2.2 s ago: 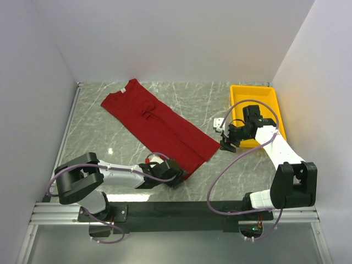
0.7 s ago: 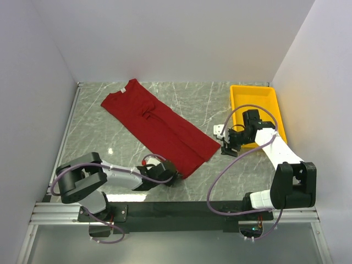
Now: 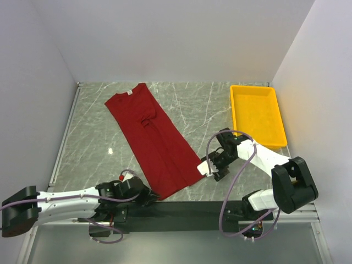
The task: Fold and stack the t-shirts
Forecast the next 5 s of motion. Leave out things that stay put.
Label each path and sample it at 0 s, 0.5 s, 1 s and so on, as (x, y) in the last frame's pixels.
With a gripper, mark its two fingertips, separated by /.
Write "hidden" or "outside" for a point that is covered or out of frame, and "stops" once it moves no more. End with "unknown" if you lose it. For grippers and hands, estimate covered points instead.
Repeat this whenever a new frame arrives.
red t-shirt: (153, 141) (152, 142) (152, 142) (151, 142) (148, 135) (147, 129) (147, 126) stops
robot's left gripper: (160, 196)/(160, 196) (160, 199)/(160, 199) (160, 199)/(160, 199) (160, 198)/(160, 198) (157, 183)/(157, 183) (146, 156)/(146, 156) (137, 142)/(137, 142) (132, 141)/(132, 141) (133, 136)/(133, 136) stops
robot's right gripper: (214, 176)/(206, 165) (210, 179)/(204, 170) (205, 176)/(203, 173) (203, 172)/(203, 172) (189, 147)/(189, 147) (186, 140)/(186, 140) (175, 125)/(175, 125) (171, 120)/(171, 120) (167, 119)/(167, 119) stops

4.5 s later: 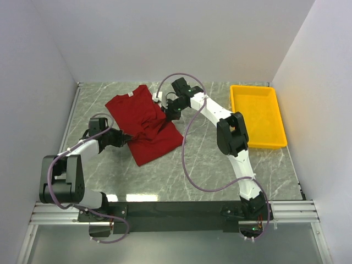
robot's left gripper: (133, 136)/(133, 136) (133, 136)/(133, 136) (131, 132)/(131, 132) (128, 130)/(128, 130) (127, 129)/(127, 129) (123, 126)/(124, 120) (116, 121)/(119, 114) (122, 129)/(126, 123) (126, 131)/(130, 125) (126, 126)/(130, 120) (126, 146)/(132, 137)
robot's right gripper: (167, 121)/(167, 121) (167, 120)/(167, 120) (166, 118)/(166, 118) (163, 114)/(163, 114) (162, 112)/(162, 112) (159, 112)/(162, 104) (161, 114)/(161, 112) (146, 117)/(146, 117) (148, 120)/(148, 120) (154, 111)/(155, 111) (175, 116)/(180, 113)

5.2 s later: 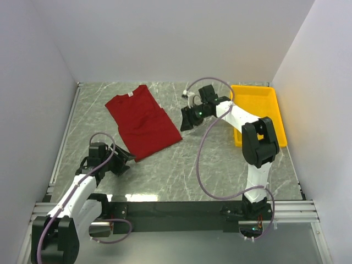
red t-shirt: (143, 122) (143, 122) (143, 122) (148, 127) (155, 136) (159, 140) (159, 141) (159, 141) (159, 141) (158, 137) (157, 132)
robot's left gripper: (129, 166)/(135, 156) (131, 164)/(135, 156) (133, 160)/(136, 155) (137, 158)/(137, 157) (141, 168)/(141, 168) (138, 174)/(143, 167) (136, 175)/(143, 168) (143, 184)/(149, 178) (146, 184)/(151, 177) (149, 180)/(149, 180) (149, 170)/(149, 170)
robot's right gripper: (181, 130)/(186, 127) (181, 137)/(186, 135) (177, 136)/(182, 136) (179, 138)/(180, 138) (191, 156)/(191, 156) (197, 155)/(203, 152) (204, 169)/(200, 159) (195, 166)/(192, 158) (196, 169)/(193, 162) (194, 165)/(193, 164) (192, 156)/(192, 156)

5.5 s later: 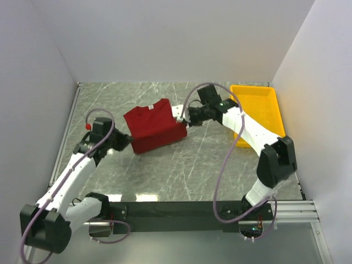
red t-shirt: (155, 126) (154, 122) (152, 119) stops
robot's left gripper: (133, 138)/(133, 138) (128, 118)/(128, 118) (125, 112)/(125, 112) (125, 110)/(125, 110) (124, 110)/(124, 110) (120, 109)/(124, 103) (119, 118)/(125, 111) (136, 130)/(139, 125) (139, 136)/(143, 132) (128, 118)/(136, 109) (148, 124)/(161, 123)
robot's right gripper: (183, 123)/(183, 123) (174, 102)/(174, 102) (171, 95)/(171, 95) (170, 95)/(170, 95) (168, 95)/(168, 95) (165, 96)/(170, 86) (170, 106)/(173, 101) (167, 118)/(168, 117) (172, 127)/(172, 127) (180, 113)/(184, 111) (198, 131)/(199, 123)

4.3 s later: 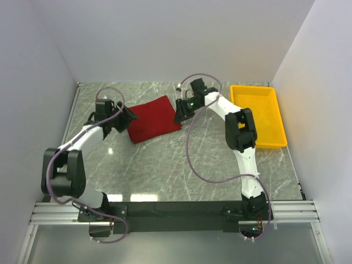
red t-shirt: (152, 119) (152, 119) (152, 119) (152, 119) (145, 119) (125, 121) (105, 123) stops
robot's left gripper: (131, 125)/(138, 117) (145, 130)/(156, 123) (147, 130)/(157, 139) (148, 130)/(153, 138) (139, 133)/(139, 133) (109, 136)/(109, 136) (95, 134)/(101, 140) (91, 118)/(108, 128) (98, 127)/(110, 123) (107, 132)/(107, 132) (104, 136)/(107, 133)
robot's right gripper: (174, 122)/(177, 122) (193, 127)/(195, 120) (208, 129)/(208, 120) (210, 128)/(211, 120) (210, 128)/(211, 120) (210, 129)/(211, 121) (210, 130)/(211, 123) (212, 130)/(213, 123) (216, 126)/(219, 118) (216, 132)/(220, 126) (217, 132)/(221, 126)

